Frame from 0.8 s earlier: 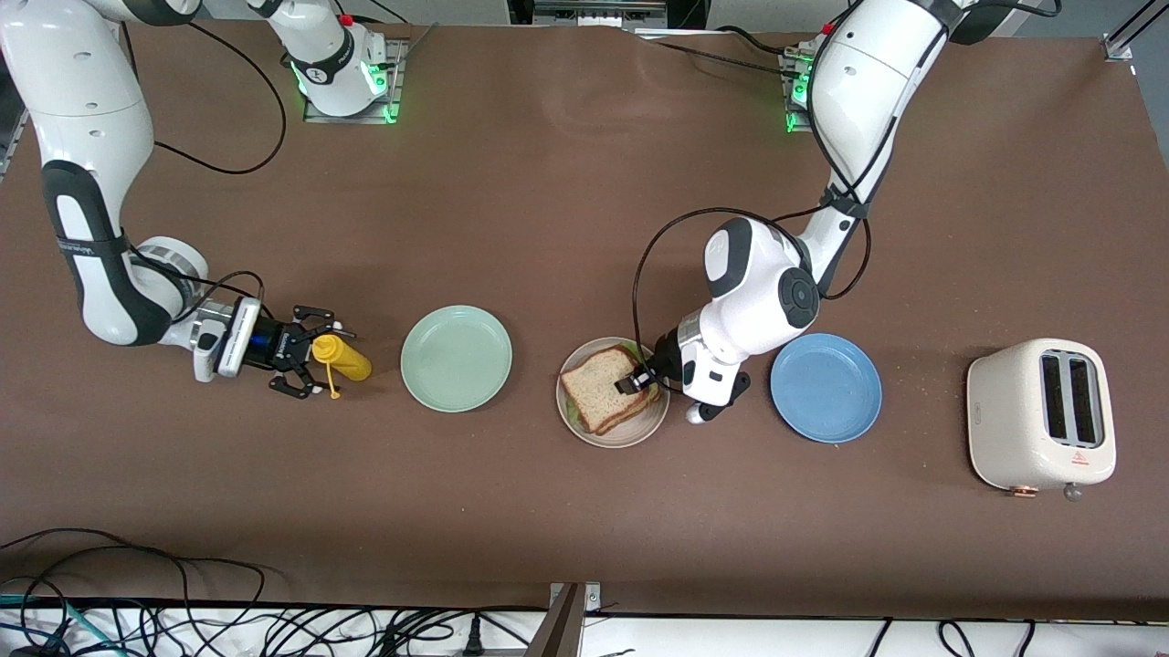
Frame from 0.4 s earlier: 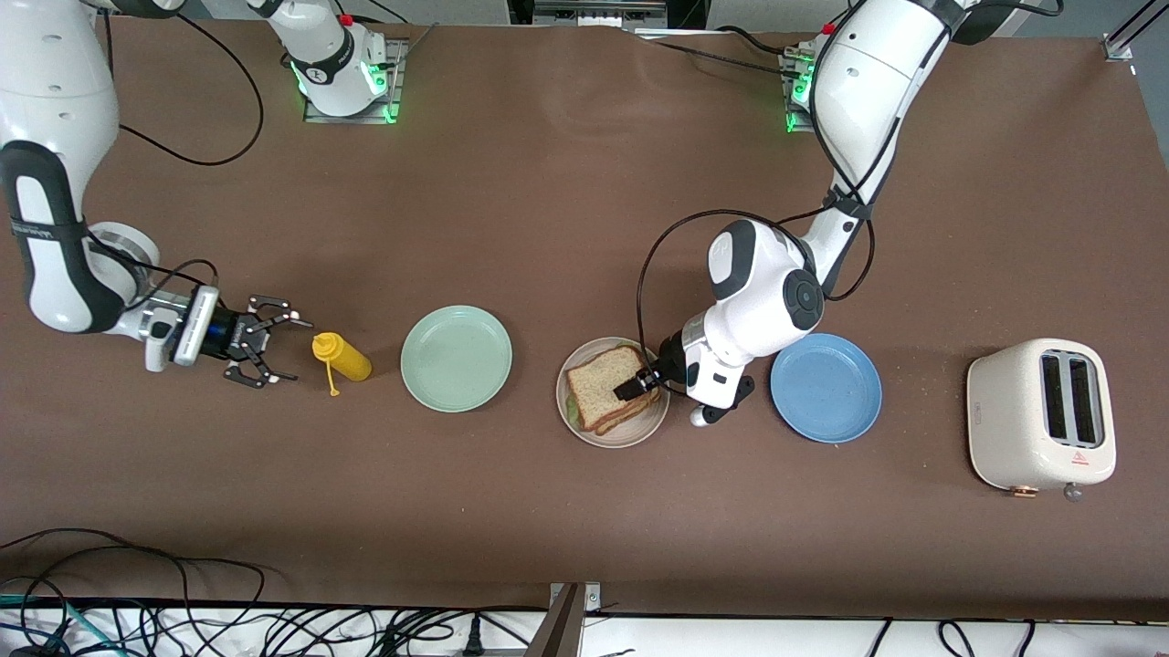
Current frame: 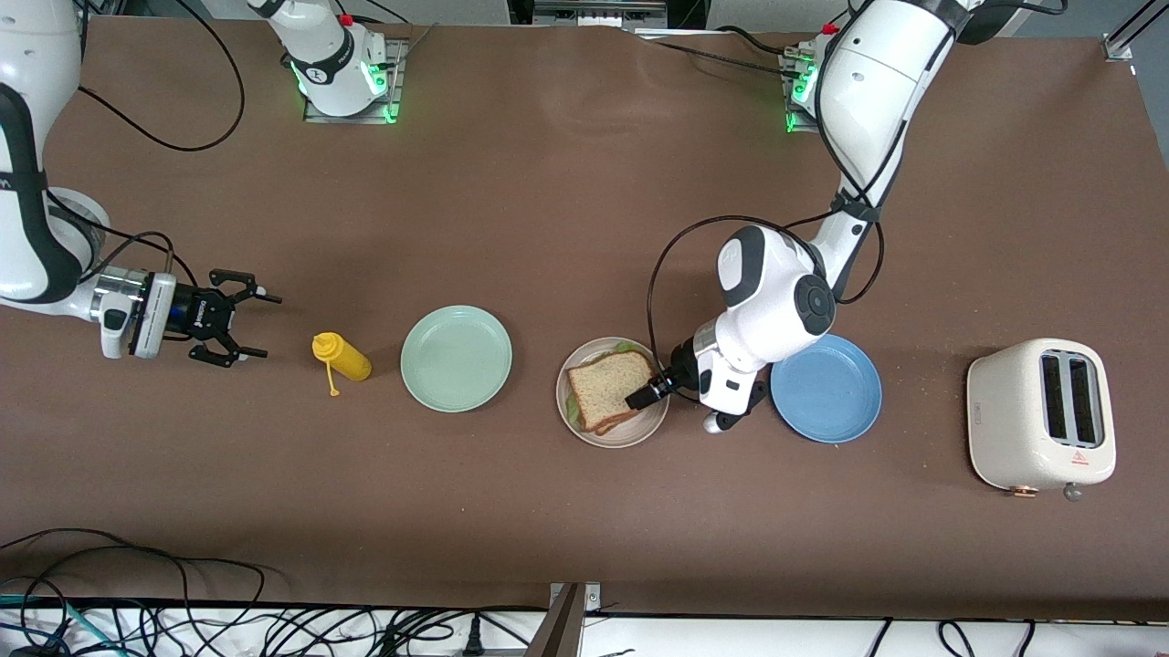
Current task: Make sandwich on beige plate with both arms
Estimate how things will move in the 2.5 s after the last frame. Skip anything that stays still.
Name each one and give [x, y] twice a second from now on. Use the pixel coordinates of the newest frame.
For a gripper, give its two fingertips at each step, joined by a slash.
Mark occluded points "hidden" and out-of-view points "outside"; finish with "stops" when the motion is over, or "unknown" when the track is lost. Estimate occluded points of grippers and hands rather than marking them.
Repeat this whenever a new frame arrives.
robot's left gripper: [626, 402]/[656, 381] [652, 418]/[681, 394] [720, 416]/[758, 394] [815, 366]/[871, 358] [897, 335]/[966, 338] [934, 324]/[1003, 325]
robot's right gripper: [269, 352]/[282, 303] [250, 332]/[269, 290] [211, 293]/[254, 265] [168, 241]/[230, 235] [96, 209]/[164, 208] [69, 218]/[146, 216]

